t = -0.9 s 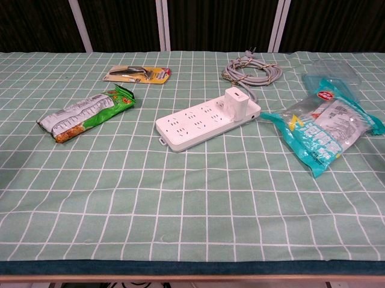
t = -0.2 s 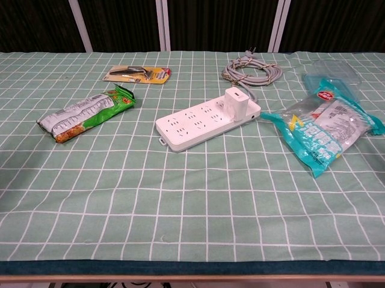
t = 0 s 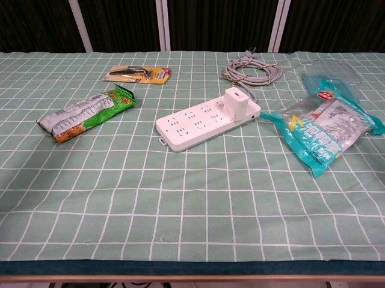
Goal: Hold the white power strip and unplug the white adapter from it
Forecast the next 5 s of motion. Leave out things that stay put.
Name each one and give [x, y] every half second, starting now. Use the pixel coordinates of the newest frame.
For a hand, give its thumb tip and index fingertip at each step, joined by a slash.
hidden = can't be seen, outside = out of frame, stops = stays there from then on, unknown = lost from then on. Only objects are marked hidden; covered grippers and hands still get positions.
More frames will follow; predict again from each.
left robot hand: outside [59, 105]/[97, 59] [140, 135]/[173, 104] [153, 149]/[182, 121] [161, 153]/[189, 127] [163, 155]/[191, 127] [162, 156]/[191, 127] [162, 156]/[191, 127] [163, 157]/[192, 127] [164, 158]/[192, 128] [165, 159]/[194, 128]
right robot hand: outside outside outside [345, 76]/[325, 2] [293, 86]/[259, 18] [268, 102]/[233, 46] [259, 118]/[226, 74] [249, 124]/[223, 88] [246, 127]/[225, 98] [243, 122]/[227, 100] [243, 118]/[227, 99]

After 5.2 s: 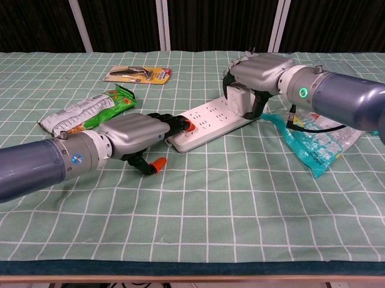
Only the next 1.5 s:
white adapter: [239, 100] [239, 79] [265, 70] [298, 81]
left robot hand: [166, 159]/[194, 128] [165, 151]/[192, 121] [141, 113]/[166, 72] [106, 76]/[131, 18]
right robot hand: [244, 116]/[227, 98] [243, 97]/[226, 76] [268, 91]/[250, 67] [301, 103]/[282, 78]

